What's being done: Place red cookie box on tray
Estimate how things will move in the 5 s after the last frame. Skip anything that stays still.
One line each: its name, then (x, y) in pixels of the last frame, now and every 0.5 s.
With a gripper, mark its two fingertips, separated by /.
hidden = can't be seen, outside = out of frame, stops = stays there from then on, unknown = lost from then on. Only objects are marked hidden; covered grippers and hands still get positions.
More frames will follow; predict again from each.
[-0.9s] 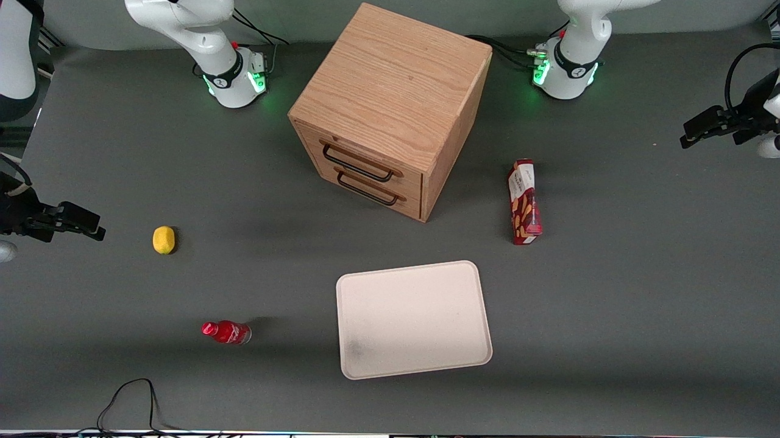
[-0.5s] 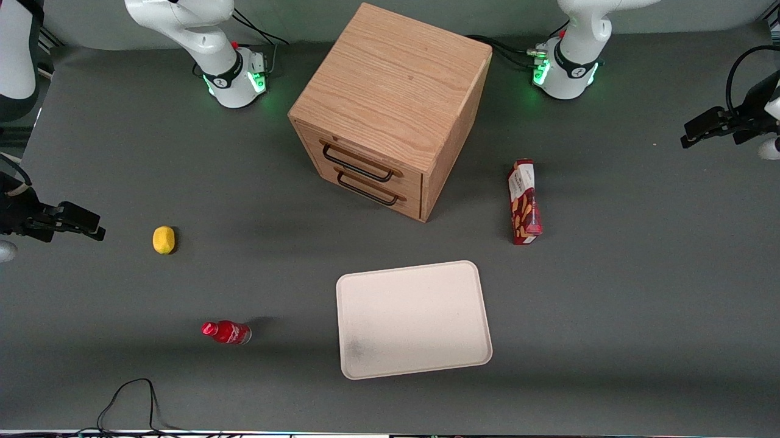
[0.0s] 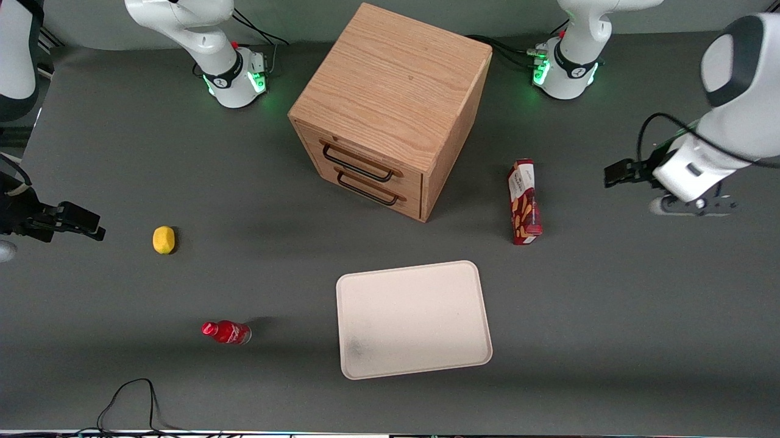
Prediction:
red cookie box: (524, 202) (524, 202) (524, 202) (530, 204) (540, 206) (549, 209) (534, 244) (488, 294) (475, 313) stops
gripper: (607, 184)/(650, 184) (538, 206)/(576, 205) (520, 205)/(554, 206) (517, 206)/(539, 206) (528, 207)/(530, 207) (550, 215)/(552, 215) (541, 254)/(543, 254) (490, 305)/(492, 305) (480, 318)/(481, 318) (471, 319)/(488, 319) (479, 324)/(519, 322)

